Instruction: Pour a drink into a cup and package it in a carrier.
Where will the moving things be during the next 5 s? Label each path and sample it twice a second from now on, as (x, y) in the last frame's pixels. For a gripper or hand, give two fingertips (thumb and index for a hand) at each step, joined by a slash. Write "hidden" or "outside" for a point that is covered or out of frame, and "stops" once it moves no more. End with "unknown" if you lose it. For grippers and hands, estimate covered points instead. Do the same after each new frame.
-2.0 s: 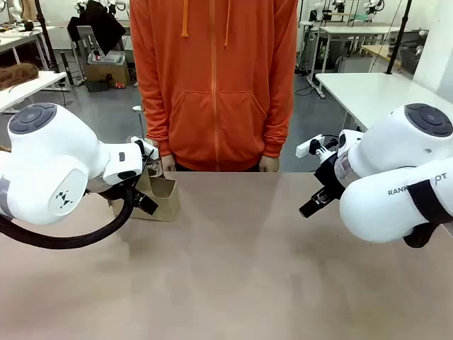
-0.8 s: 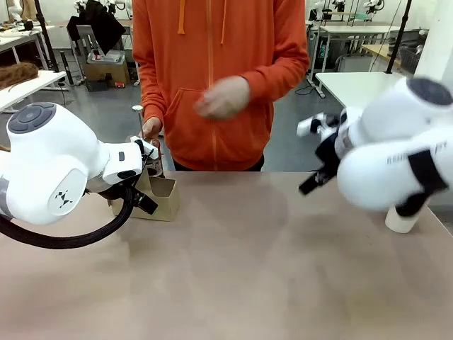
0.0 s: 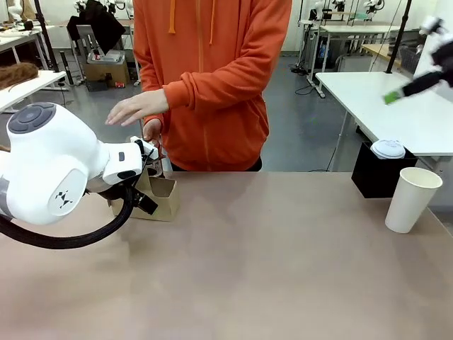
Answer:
glass French press: (147, 161) (147, 161) (147, 161) (147, 161) (147, 161) (147, 161) (147, 161) (147, 161) (158, 152) (163, 130) (163, 113)
white paper cup: (411, 200) (411, 200) (411, 200) (411, 200) (411, 200) (411, 200) (411, 200) (411, 200) (406, 197) (402, 196) (398, 195)
hand on the left: (146, 136)/(150, 142) (146, 136)/(150, 142) (146, 136)/(150, 142) (146, 136)/(150, 142) (146, 137)/(150, 143) outside outside outside (159, 117)/(157, 130) (162, 95)/(159, 108) (159, 79)/(157, 91)
hand on the right: (125, 120)/(106, 123) (129, 121)/(109, 126) (131, 126)/(111, 133) (131, 130)/(111, 137) (130, 132)/(111, 139) (128, 129)/(112, 142) (127, 125)/(115, 143) (128, 129)/(118, 144) (142, 118)/(133, 127) (153, 94)/(144, 101) (156, 74)/(147, 82)
robot's right gripper: (386, 99)/(380, 101) (438, 118)/(440, 122) (437, 130)/(441, 136) (441, 131)/(445, 136) outside outside (440, 188)/(449, 202) (425, 195)/(432, 208) (416, 192)/(421, 205) (401, 189)/(401, 201) (387, 187)/(386, 199)

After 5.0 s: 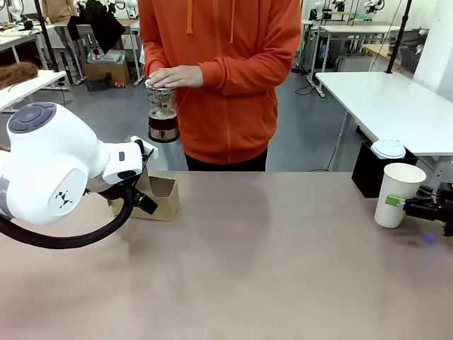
glass French press: (163, 113) (159, 115) (170, 111) (186, 101) (200, 100) (219, 104) (246, 111) (270, 121) (277, 121) stops
white paper cup: (398, 195) (395, 195) (379, 188) (337, 171) (308, 164) (302, 163) stops
hand on the left: (159, 79)/(157, 91) (155, 80)/(154, 93) (166, 77)/(164, 89) (181, 68)/(180, 80) (193, 67)/(191, 80) (210, 73)/(208, 86) (236, 84)/(234, 96) (270, 94)/(266, 103) (287, 95)/(282, 105) (292, 95)/(286, 105) (296, 95)/(291, 106)
hand on the right: (156, 74)/(147, 82) (151, 74)/(142, 82) (163, 70)/(154, 78) (182, 61)/(173, 66) (199, 58)/(192, 64) (216, 60)/(217, 68) (240, 69)/(252, 76) (271, 87)/(290, 97) (285, 95)/(305, 109) (290, 97)/(310, 114) (294, 99)/(313, 116)
robot's right gripper: (387, 187)/(386, 199) (384, 187)/(383, 196) (383, 179)/(382, 188) (335, 162)/(330, 169) (301, 156)/(291, 162) (297, 156)/(287, 161) stops

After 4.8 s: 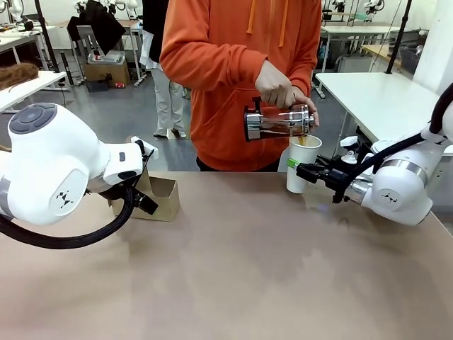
glass French press: (279, 122) (282, 122) (282, 125) (275, 134) (211, 141) (159, 150) (130, 160) stops
white plastic lid: (388, 149) (388, 149) (388, 149) (388, 149) (388, 149) (388, 149) (388, 149) (388, 149) (388, 149) (380, 129) (342, 116)
hand on the left: (294, 95)/(288, 106) (300, 94)/(294, 106) (297, 95)/(292, 107) (272, 103)/(268, 117) (206, 110)/(202, 121) (159, 120)/(155, 130) (143, 134)/(141, 144) (157, 146)/(156, 156) (209, 165)/(206, 172) (247, 159)/(247, 169) (276, 160)/(279, 174)
hand on the right: (292, 98)/(311, 115) (297, 101)/(316, 117) (297, 100)/(316, 117) (273, 97)/(297, 110) (211, 104)/(215, 114) (159, 115)/(149, 122) (144, 126)/(133, 135) (239, 117)/(240, 131) (358, 127)/(378, 129) (365, 122)/(391, 128) (330, 106)/(348, 122)

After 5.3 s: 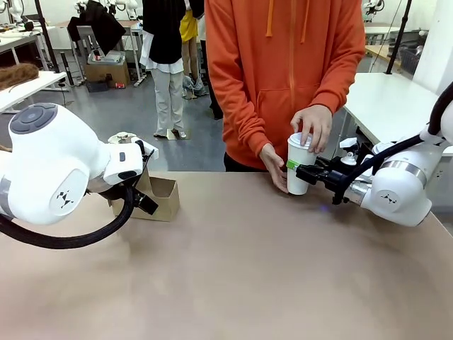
glass French press: (130, 160) (130, 160) (130, 160) (130, 160) (130, 160) (132, 159) (143, 156) (193, 143) (266, 119) (324, 100) (360, 93)
white paper cup: (302, 165) (301, 166) (300, 169) (300, 168) (300, 166) (300, 167) (301, 168) (302, 169) (302, 162) (310, 122) (334, 74)
white plastic lid: (304, 141) (303, 145) (305, 148) (305, 147) (306, 144) (306, 145) (306, 146) (306, 148) (307, 141) (315, 96) (341, 39)
hand on the left: (284, 165)/(291, 181) (284, 166)/(291, 183) (285, 167)/(291, 185) (270, 168)/(278, 180) (210, 153)/(208, 161) (141, 134)/(135, 142) (148, 132)/(147, 143) (192, 116)/(190, 126) (255, 102)/(253, 113) (313, 91)/(312, 99) (352, 86)/(350, 96)
hand on the right: (295, 132)/(303, 144) (283, 145)/(292, 152) (285, 142)/(294, 156) (290, 144)/(300, 154) (304, 142)/(314, 150) (284, 158)/(286, 165) (284, 157)/(286, 162) (282, 145)/(279, 149) (282, 132)/(278, 138) outside outside
robot's right gripper: (298, 158)/(287, 163) (297, 158)/(287, 163) (298, 160)/(287, 165) (297, 160)/(287, 165) (298, 159)/(287, 164) (298, 160)/(287, 165) (298, 161)/(287, 166) (299, 163)/(288, 167) (299, 159)/(289, 164) (300, 119)/(293, 127) (323, 68)/(319, 74)

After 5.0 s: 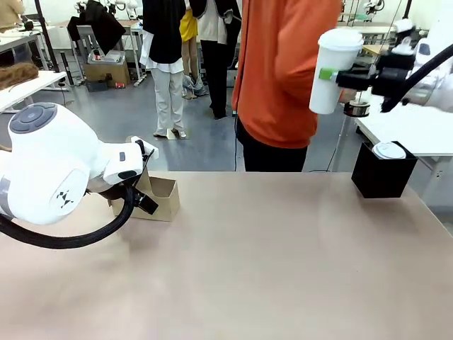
robot's left gripper: (154, 212)/(131, 196) (154, 212)/(131, 196) (154, 212)/(131, 196) (154, 209)/(130, 194) (137, 167)/(107, 156) (146, 137)/(113, 131) (151, 148)/(127, 144) (143, 151)/(136, 149) (138, 152)/(135, 152) (138, 153)/(137, 152) (140, 144)/(139, 144)

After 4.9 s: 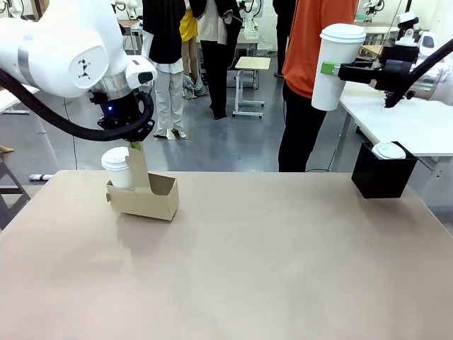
white paper cup: (335, 69) (335, 69) (335, 69) (335, 69) (335, 69) (335, 69) (322, 82) (294, 106) (271, 121) (268, 132) (258, 157)
white plastic lid: (343, 33) (343, 33) (343, 33) (343, 33) (343, 33) (343, 33) (331, 47) (301, 75) (276, 92) (274, 102) (263, 125)
brown cardboard cup carrier: (142, 190) (174, 190) (215, 210) (231, 222) (230, 227) stops
white paper cup with lid: (122, 176) (152, 177) (192, 198) (209, 212) (209, 217) stops
hand on the left: outside (352, 90)/(348, 97) (335, 102)/(330, 109) (323, 106)/(319, 112) (312, 105)/(307, 110) (292, 104)/(287, 109) (265, 106)/(261, 110) (241, 107)/(238, 111) (229, 104)/(226, 108) (229, 105)/(226, 109) (236, 110)/(233, 115)
hand on the right: outside outside outside outside outside outside outside outside (295, 101)/(297, 106) (293, 112)/(294, 118) outside
robot's left gripper: (138, 148)/(137, 148) (173, 137)/(173, 137) (226, 166)/(225, 166) (231, 178)/(230, 178) (233, 185)/(232, 185) (242, 185)/(223, 185) (244, 171)/(216, 170) (201, 157)/(170, 148) (166, 163)/(142, 148) (161, 170)/(142, 152) (141, 175)/(132, 149)
robot's right gripper: (326, 62)/(322, 66) (326, 62)/(322, 66) (326, 62)/(322, 66) (326, 62)/(322, 66) (326, 62)/(322, 66) (326, 62)/(322, 66) (315, 72)/(315, 76) (273, 101)/(279, 113) (258, 113)/(265, 125) (252, 124)/(263, 137) (240, 148)/(257, 160)

